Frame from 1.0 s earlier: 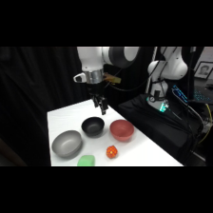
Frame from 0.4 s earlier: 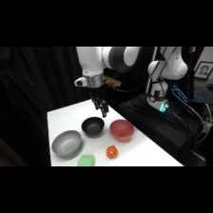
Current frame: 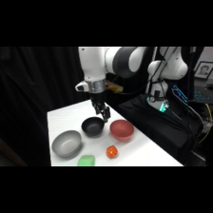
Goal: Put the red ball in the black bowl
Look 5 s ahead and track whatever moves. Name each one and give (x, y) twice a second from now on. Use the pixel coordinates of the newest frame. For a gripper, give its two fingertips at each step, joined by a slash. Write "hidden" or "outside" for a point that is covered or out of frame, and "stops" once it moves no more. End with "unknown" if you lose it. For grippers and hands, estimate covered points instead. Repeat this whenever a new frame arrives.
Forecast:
red spiky ball: (112, 152) (112, 152) (112, 152) (112, 152) (112, 152) (112, 152) (111, 152) (109, 149) (107, 145) (101, 134) (95, 126)
robot gripper: (106, 122)/(98, 114) (109, 131)/(100, 122) (112, 140)/(103, 131) (117, 148)/(106, 138) (121, 157)/(109, 146) (117, 158)/(106, 147) (114, 155)/(108, 149) (111, 151)/(107, 146) (109, 147)/(105, 142) (102, 136)/(99, 132) (95, 128)/(94, 124)

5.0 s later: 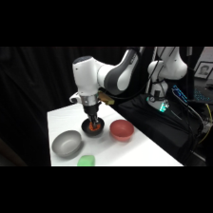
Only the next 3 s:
red spiky ball: (95, 126) (91, 120) (90, 119) (90, 121) (91, 125) (91, 128) (92, 128)
robot gripper: (95, 128)/(94, 124) (91, 122)/(91, 118) (90, 120)/(90, 117) (90, 122)/(90, 119) (90, 124)/(90, 118) (89, 122)/(89, 114) (88, 118)/(88, 111)

